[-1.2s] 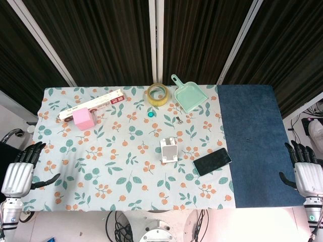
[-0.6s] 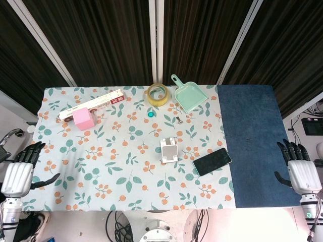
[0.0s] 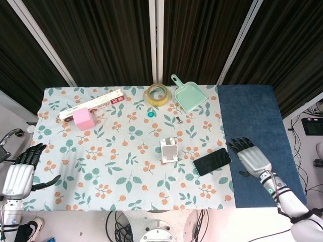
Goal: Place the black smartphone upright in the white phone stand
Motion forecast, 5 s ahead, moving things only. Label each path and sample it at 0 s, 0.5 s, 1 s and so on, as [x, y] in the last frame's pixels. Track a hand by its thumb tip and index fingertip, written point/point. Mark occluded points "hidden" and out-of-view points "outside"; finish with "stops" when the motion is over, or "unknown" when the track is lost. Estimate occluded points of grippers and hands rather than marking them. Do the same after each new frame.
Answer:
black smartphone: [212, 162] [212, 162] [212, 162] [212, 162] [212, 162] [210, 161] [210, 160] [211, 150] [200, 136] [185, 135] [175, 140]
right robot hand: [239, 172]/[227, 143] [226, 172]/[209, 146] [222, 172]/[204, 146] [220, 171]/[204, 147] [218, 169]/[207, 150] [217, 169]/[206, 150] [217, 167]/[206, 149] [219, 157]/[208, 139] [207, 143]/[197, 127] [194, 138]/[176, 134] [185, 139]/[163, 139]

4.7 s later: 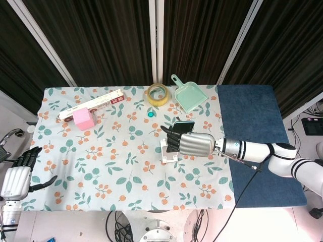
black smartphone: [180, 136] [172, 143] [168, 146] [171, 146] stops
left robot hand: [57, 175]/[42, 148] [56, 177]/[41, 149] [55, 178]/[40, 151] [54, 179]/[39, 152] [53, 180]/[38, 153] [53, 180]/[37, 153] [53, 180]/[37, 153] [53, 180]/[37, 153] [52, 181]/[37, 154] [52, 180]/[37, 153] [56, 177]/[40, 150]
right robot hand: [190, 137]/[168, 138] [183, 141]/[160, 140] [179, 142]/[156, 140] [181, 140]/[159, 138] [182, 143]/[161, 139] [182, 145]/[161, 141] [181, 145]/[160, 141] [180, 144]/[160, 140] [181, 144]/[154, 145] [190, 148]/[167, 144] [236, 158]/[229, 138]

